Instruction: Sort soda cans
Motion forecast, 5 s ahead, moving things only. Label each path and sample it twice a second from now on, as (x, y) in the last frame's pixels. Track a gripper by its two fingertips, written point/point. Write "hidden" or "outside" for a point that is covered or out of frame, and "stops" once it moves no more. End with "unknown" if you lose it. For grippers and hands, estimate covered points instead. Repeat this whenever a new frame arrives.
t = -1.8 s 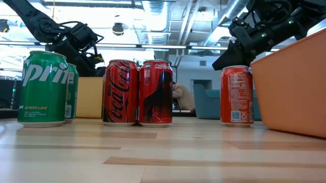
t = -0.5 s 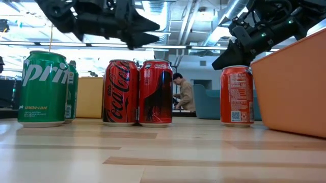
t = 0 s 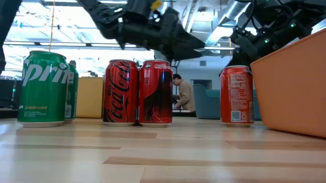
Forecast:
red classic Coca-Cola can: (237, 96) (237, 96) (237, 96) (238, 96) (239, 96) (237, 96) (228, 88) (197, 57) (148, 50) (113, 54) (95, 67)
robot's left gripper: (201, 56)/(204, 47) (222, 76)/(224, 69) (230, 80)/(234, 74) (234, 84)/(241, 78) (236, 81)/(245, 74) (236, 81)/(243, 75) (228, 70)/(236, 63) (201, 38)/(209, 29) (150, 24)/(158, 18) (108, 44)/(116, 40) (94, 53)/(103, 51)
robot's right gripper: (220, 77)/(222, 78) (227, 85)/(228, 86) (225, 81)/(226, 83) (229, 87)/(230, 89) (227, 86)/(229, 87) (227, 86)/(229, 87) (230, 89)/(232, 91) (231, 89)/(233, 91) (232, 89)/(233, 90) (227, 84)/(228, 86) (226, 83)/(227, 85)

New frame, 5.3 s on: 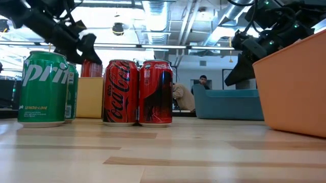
robot's left gripper: (91, 63)/(101, 61) (89, 80)/(100, 77) (95, 81)/(106, 78) (92, 75)/(104, 74) (98, 63)/(108, 60) (117, 32)/(117, 19) (125, 32)/(127, 20) (126, 31)/(129, 19) (126, 33)/(129, 22) stops
robot's right gripper: (225, 82)/(226, 84) (223, 79)/(224, 82) (211, 77)/(213, 80) (207, 70)/(208, 74) (205, 66)/(207, 70) (199, 46)/(194, 51) (183, 47)/(178, 56) (164, 59)/(167, 71) (164, 60)/(166, 74) (156, 76)/(161, 87) (155, 78)/(161, 87)

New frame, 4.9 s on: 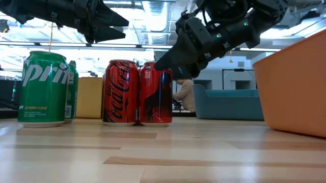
red Coca-Cola can with black lettering: (121, 93) (121, 93) (120, 93) (120, 93) (105, 92) (92, 92) (90, 92) (90, 92) (90, 92) (93, 92) (89, 92)
red Star Wars can with hooded figure: (156, 94) (156, 94) (155, 94) (155, 94) (141, 94) (128, 93) (126, 93) (126, 93) (126, 93) (128, 92) (128, 91)
red Star Wars can with white lettering: (145, 97) (145, 97) (145, 97) (145, 97) (145, 97) (145, 97) (145, 97) (145, 97) (148, 97) (163, 97) (175, 97)
red Star Wars can with black lettering: hidden hidden hidden hidden (116, 96) (116, 96) (116, 96) (116, 96) (120, 96) (137, 95) (155, 95)
robot's left gripper: (126, 34)/(129, 23) (126, 35)/(129, 23) (126, 35)/(129, 23) (126, 35)/(129, 23) (126, 35)/(129, 23) (124, 41)/(127, 30) (123, 64)/(132, 60) (103, 63)/(107, 62) (105, 87)/(105, 87) (131, 98)/(132, 97) (157, 101)/(159, 100)
robot's right gripper: (156, 79)/(162, 88) (156, 78)/(163, 87) (160, 83)/(164, 92) (156, 76)/(160, 87) (156, 78)/(158, 84) (168, 89)/(169, 90) (193, 57)/(192, 60) (202, 60)/(202, 62) (201, 62)/(201, 63) (204, 64)/(204, 65) (207, 66)/(207, 67)

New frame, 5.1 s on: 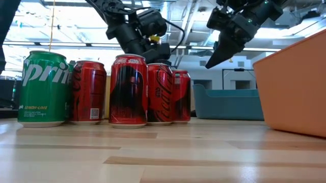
red Star Wars can with white lettering: (177, 97) (186, 97) (183, 97) (181, 97) (185, 93) (193, 87) (200, 83) (205, 88) (210, 93) (211, 99) (210, 102)
robot's left gripper: (160, 98)/(162, 97) (156, 93)/(157, 92) (126, 84)/(126, 84) (147, 75)/(148, 74) (164, 83)/(165, 81) (166, 81)/(168, 79) (151, 61)/(153, 59) (139, 58)/(141, 56) (134, 64)/(136, 63) stops
robot's right gripper: (208, 66)/(207, 67) (201, 72)/(198, 76) (195, 78)/(192, 82) (185, 78)/(180, 85) (181, 78)/(179, 86) (182, 81)/(181, 87) (195, 57)/(196, 64) (203, 46)/(209, 51) (203, 76)/(211, 79) (201, 89)/(210, 91) (201, 78)/(212, 82)

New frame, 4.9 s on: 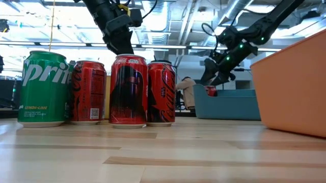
red Star Wars can with hooded figure: (128, 91) (128, 91) (128, 91) (130, 91) (132, 90) (137, 90) stops
red Star Wars can with black lettering: (160, 94) (160, 94) (160, 94) (162, 94) (164, 94) (171, 94) (177, 94) (179, 94) (179, 94) (181, 84) (202, 48)
robot's left gripper: (134, 65)/(136, 63) (131, 66)/(133, 65) (122, 62)/(121, 58) (127, 64)/(122, 53) (144, 70)/(140, 60) (158, 72)/(153, 57) (162, 68)/(156, 50) (167, 62)/(162, 42) (167, 66)/(163, 45) (162, 54)/(160, 37) (146, 45)/(147, 33)
robot's right gripper: (201, 81)/(211, 85) (200, 62)/(209, 68) (199, 32)/(201, 48) (206, 20)/(202, 39) (196, 40)/(194, 56) (181, 65)/(180, 77) (179, 58)/(175, 73) (181, 63)/(178, 77) (180, 69)/(177, 81) (183, 58)/(181, 68) (203, 32)/(205, 40)

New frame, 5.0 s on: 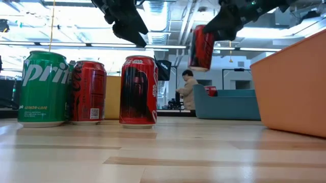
red Star Wars can with black lettering: (202, 48) (214, 72) (212, 94) (213, 98) stops
robot's left gripper: (146, 45)/(147, 33) (144, 47)/(145, 37) (140, 49)/(141, 40) (134, 51)/(135, 44) (132, 51)/(133, 45) (134, 51)/(135, 44) (126, 55)/(123, 46) (121, 63)/(117, 56) (130, 64)/(125, 57) (137, 87)/(133, 86) (168, 74)/(170, 66)
robot's right gripper: (203, 32)/(205, 40) (211, 59)/(216, 63) (205, 79)/(210, 82) (203, 84)/(210, 88) (208, 86)/(216, 91) (207, 81)/(214, 86) (207, 65)/(215, 73) (210, 31)/(211, 45) (212, 18)/(207, 37) (202, 31)/(194, 49) (196, 41)/(188, 59)

